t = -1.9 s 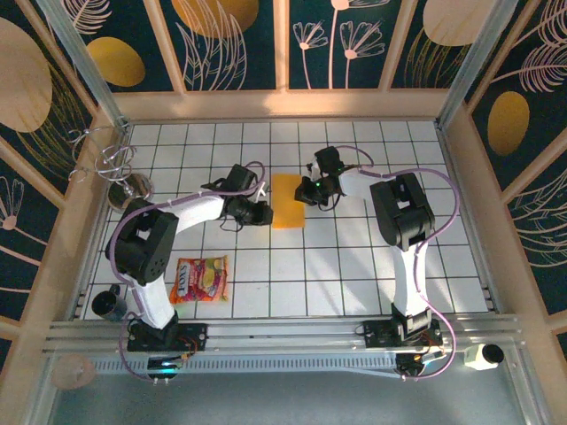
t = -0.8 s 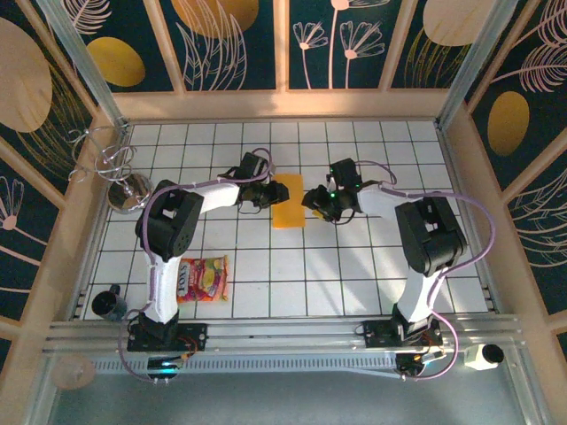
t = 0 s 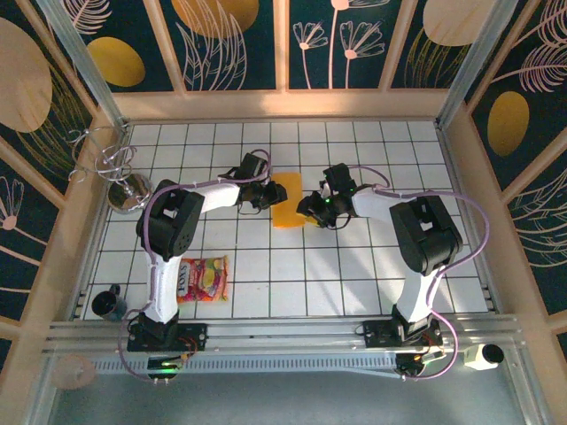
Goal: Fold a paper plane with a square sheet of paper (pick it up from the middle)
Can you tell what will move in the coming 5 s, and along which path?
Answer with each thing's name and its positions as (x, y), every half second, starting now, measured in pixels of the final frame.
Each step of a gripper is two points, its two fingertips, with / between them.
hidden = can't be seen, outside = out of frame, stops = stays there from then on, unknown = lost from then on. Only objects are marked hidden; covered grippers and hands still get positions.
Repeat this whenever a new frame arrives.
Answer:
robot's right gripper: (298, 213)/(306, 219) (295, 213)/(302, 218) (292, 208)/(300, 214) (293, 206)/(299, 211) (297, 211)/(299, 213) (301, 216)/(301, 216) (295, 211)/(295, 211) (284, 209)/(284, 209) stops

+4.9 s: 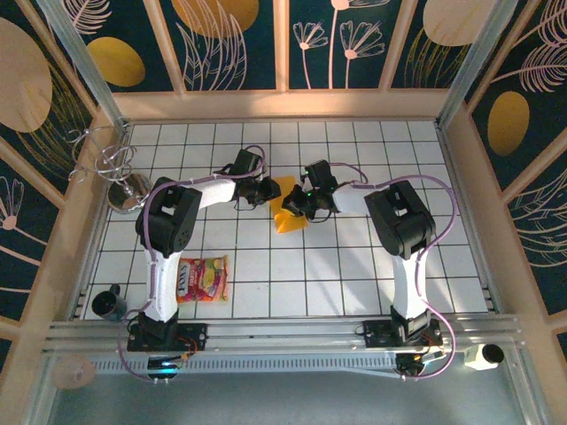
robot's left gripper: (275, 197)/(278, 195) (275, 197)/(278, 195) (272, 194)/(278, 192) (254, 171)/(263, 166) (256, 190)/(263, 186) (277, 199)/(277, 199) (276, 204)/(276, 204) (273, 204)/(273, 204) (273, 202)/(273, 202) (276, 199)/(277, 199) (285, 210)/(286, 209)

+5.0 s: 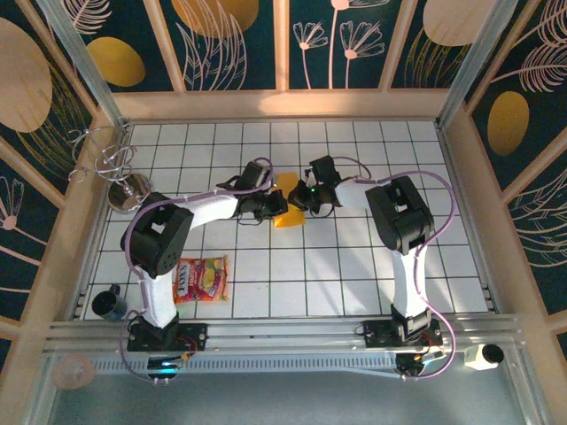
robot's left gripper: (285, 210)/(286, 210) (287, 213)/(288, 212) (284, 215)/(284, 215) (276, 227)/(276, 227) (278, 217)/(278, 217) (279, 221)/(279, 221) (279, 221)/(279, 221) (280, 216)/(280, 216) (276, 219)/(276, 219) (275, 217)/(275, 217) (279, 197)/(285, 196)
robot's right gripper: (288, 203)/(288, 203) (288, 203)/(288, 203) (288, 203)/(288, 203) (288, 203)/(288, 203) (288, 203)/(288, 203) (288, 202)/(288, 202) (283, 205)/(283, 205) (283, 209)/(284, 209) (286, 206)/(287, 206) (309, 184)/(309, 184) (304, 189)/(308, 192)

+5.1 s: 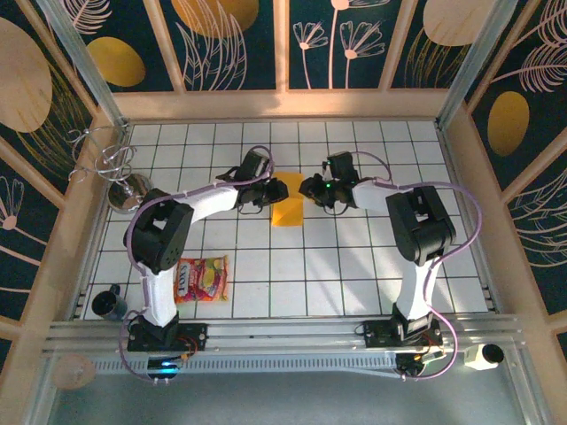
orange paper sheet: (286, 198) (286, 198) (286, 198) (286, 197) (283, 191) (281, 184) (280, 181) (280, 179) (281, 177) (278, 179) (273, 177)
robot's left gripper: (280, 196)/(285, 194) (273, 203)/(278, 201) (272, 204)/(276, 202) (272, 204)/(276, 202) (264, 203)/(270, 198) (262, 196)/(271, 182) (270, 193)/(276, 182) (270, 200)/(277, 186) (273, 192)/(277, 185) (275, 190)/(276, 188) (270, 189)/(270, 189)
robot's right gripper: (300, 191)/(305, 195) (293, 197)/(298, 202) (293, 200)/(297, 204) (288, 198)/(291, 200) (287, 199)/(287, 199) (284, 179)/(285, 179) (282, 178)/(282, 178) (280, 173)/(280, 173) (281, 175)/(281, 175) (281, 179)/(282, 180) (301, 175)/(307, 182)

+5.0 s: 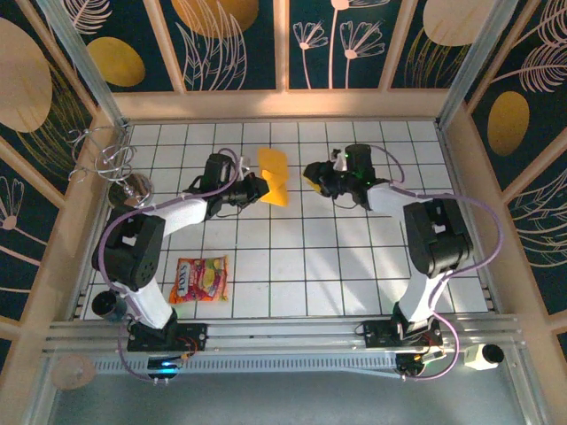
orange paper sheet: (273, 177) (236, 146) (250, 171) (263, 186) (269, 190) (269, 190) (269, 192) (269, 192) (269, 193) (270, 193) (269, 197)
robot's left gripper: (270, 189)/(270, 189) (237, 163)/(237, 163) (245, 191)/(246, 191) (262, 201)/(268, 202) (273, 197)/(292, 199) (235, 201)/(253, 194) (242, 208)/(252, 202) (247, 213)/(254, 210) (250, 217)/(254, 215) (254, 211)/(256, 211) (254, 208)/(254, 208)
robot's right gripper: (302, 174)/(307, 181) (321, 169)/(329, 177) (333, 171)/(341, 179) (335, 174)/(343, 183) (331, 176)/(339, 184) (276, 187)/(280, 190) (272, 200)/(276, 202) (273, 203)/(276, 204) stops

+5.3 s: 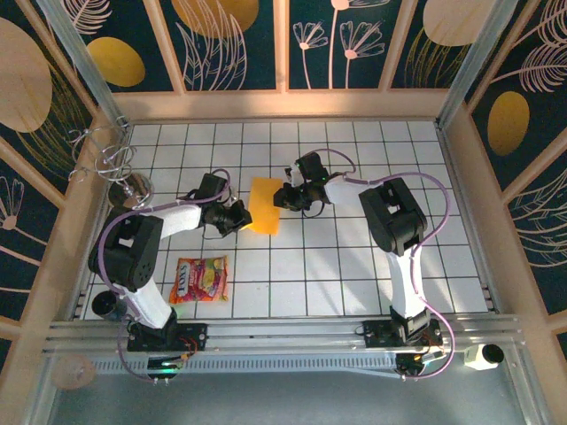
robot's left gripper: (250, 222)/(250, 222) (254, 220)/(255, 219) (260, 206)/(266, 201) (263, 203)/(269, 196) (264, 204)/(269, 199) (264, 204)/(268, 200) (265, 204)/(267, 201) (265, 204)/(267, 201) (264, 202)/(268, 198) (267, 180)/(271, 177) (267, 194)/(270, 193)
robot's right gripper: (273, 204)/(277, 205) (272, 204)/(276, 205) (273, 206)/(276, 207) (274, 206)/(277, 207) (278, 195)/(283, 199) (270, 204)/(276, 208) (269, 205)/(275, 208) (269, 204)/(272, 206) (272, 207)/(272, 207) (276, 214)/(276, 214) (279, 222)/(279, 222)

